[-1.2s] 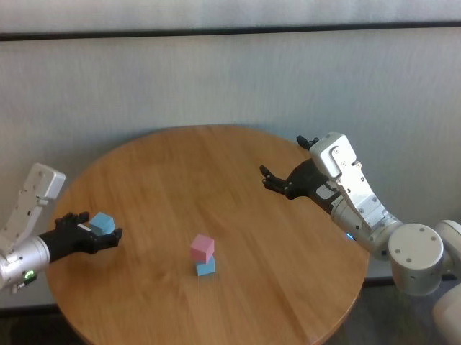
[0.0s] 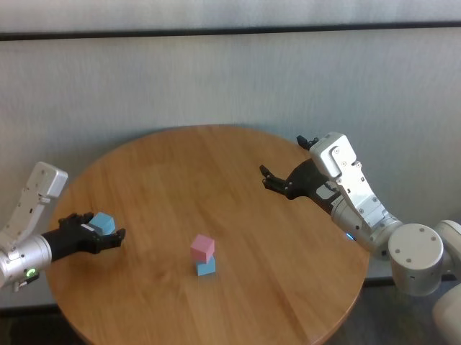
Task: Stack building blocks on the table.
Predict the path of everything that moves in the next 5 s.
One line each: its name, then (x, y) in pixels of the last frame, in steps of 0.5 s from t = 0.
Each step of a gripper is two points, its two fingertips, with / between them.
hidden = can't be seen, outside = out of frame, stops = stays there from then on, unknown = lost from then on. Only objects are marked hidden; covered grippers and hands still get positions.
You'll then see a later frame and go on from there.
light blue cube: (102, 224) (103, 225) (106, 225) (119, 220) (147, 215) (173, 218) (194, 230) (201, 237) stops
robot's left gripper: (95, 212)/(124, 228) (98, 214)/(120, 226) (102, 216)/(116, 224) (112, 210)/(124, 218) (142, 200)/(152, 211) (173, 200)/(181, 213) (198, 217)/(204, 231) (209, 224)/(215, 238) stops

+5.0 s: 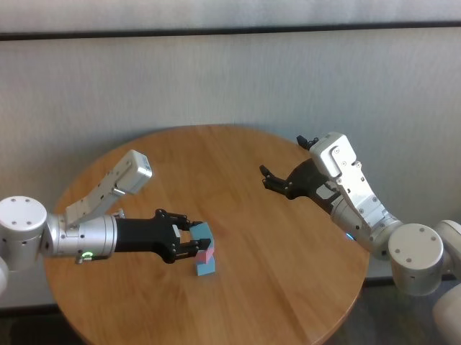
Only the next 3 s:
robot's left gripper: (207, 224)/(213, 237) (207, 223)/(214, 238) (206, 216)/(217, 240) (206, 197)/(222, 230) (182, 173)/(205, 205) (153, 167)/(182, 195) (141, 171)/(172, 197)

